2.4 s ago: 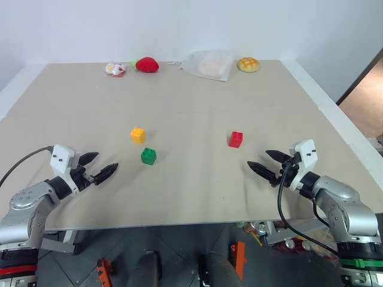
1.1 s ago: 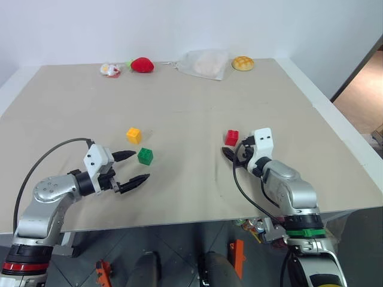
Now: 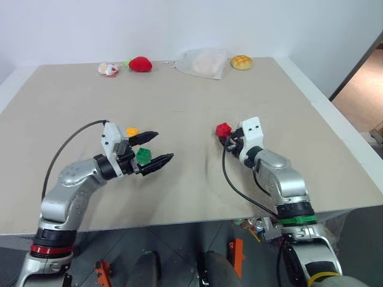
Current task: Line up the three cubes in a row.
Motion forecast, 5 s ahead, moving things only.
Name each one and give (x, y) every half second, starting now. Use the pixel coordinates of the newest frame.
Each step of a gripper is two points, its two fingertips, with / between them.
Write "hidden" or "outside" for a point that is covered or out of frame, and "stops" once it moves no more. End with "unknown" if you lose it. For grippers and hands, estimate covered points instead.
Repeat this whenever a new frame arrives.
red cube: (224, 130) (222, 166) (217, 172) (214, 168) stops
green cube: (144, 156) (142, 156) (139, 156) (139, 156) (139, 156) (137, 157) (138, 156) (139, 154) (148, 155) (189, 166) (186, 163)
left gripper: (159, 133)/(174, 154) (154, 138)/(164, 160) (155, 141)/(162, 164) (156, 143)/(164, 167) (149, 142)/(159, 163) (128, 142)/(142, 158) (125, 146)/(143, 159) (133, 150)/(154, 160) (145, 152)/(159, 157) (192, 159)/(197, 174) (188, 157)/(194, 170)
right gripper: (232, 131)/(217, 135) (223, 163)/(220, 174) (218, 168)/(217, 180) (215, 163)/(215, 176) (214, 159)/(215, 176) (222, 130)/(221, 155) (214, 120)/(209, 146) (201, 128)/(193, 151) (209, 134)/(201, 157) (238, 154)/(233, 177) (245, 151)/(239, 172)

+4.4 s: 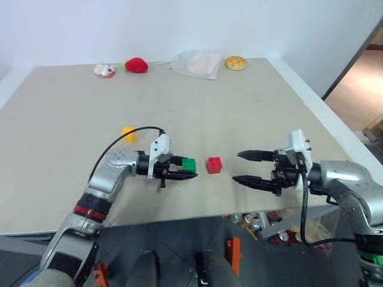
yellow cube: (127, 135) (127, 135) (127, 135) (127, 135) (127, 135) (127, 135) (127, 135) (127, 135) (127, 134) (134, 150) (148, 164)
left gripper: (193, 160)/(198, 175) (188, 156)/(194, 170) (189, 160)/(194, 173) (190, 163)/(194, 175) (187, 158)/(190, 181) (138, 143)/(150, 159) (119, 139)/(136, 151) (120, 136)/(140, 143) (122, 132)/(139, 135) (137, 147)/(145, 155) (157, 162)/(158, 173)
right gripper: (236, 155)/(232, 178) (246, 152)/(239, 173) (243, 150)/(236, 171) (241, 148)/(234, 169) (242, 146)/(234, 167) (223, 134)/(213, 154) (215, 127)/(203, 146) (214, 123)/(202, 142) (214, 123)/(202, 142) (218, 125)/(206, 144) (221, 127)/(209, 145)

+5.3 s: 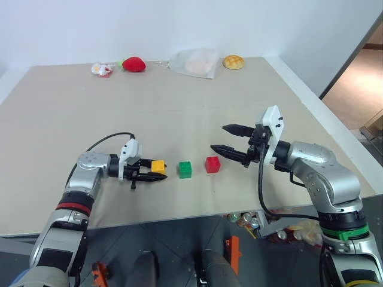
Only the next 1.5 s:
right gripper: (222, 127)/(210, 146) (228, 142)/(219, 161) (229, 147)/(222, 167) (229, 146)/(221, 166)

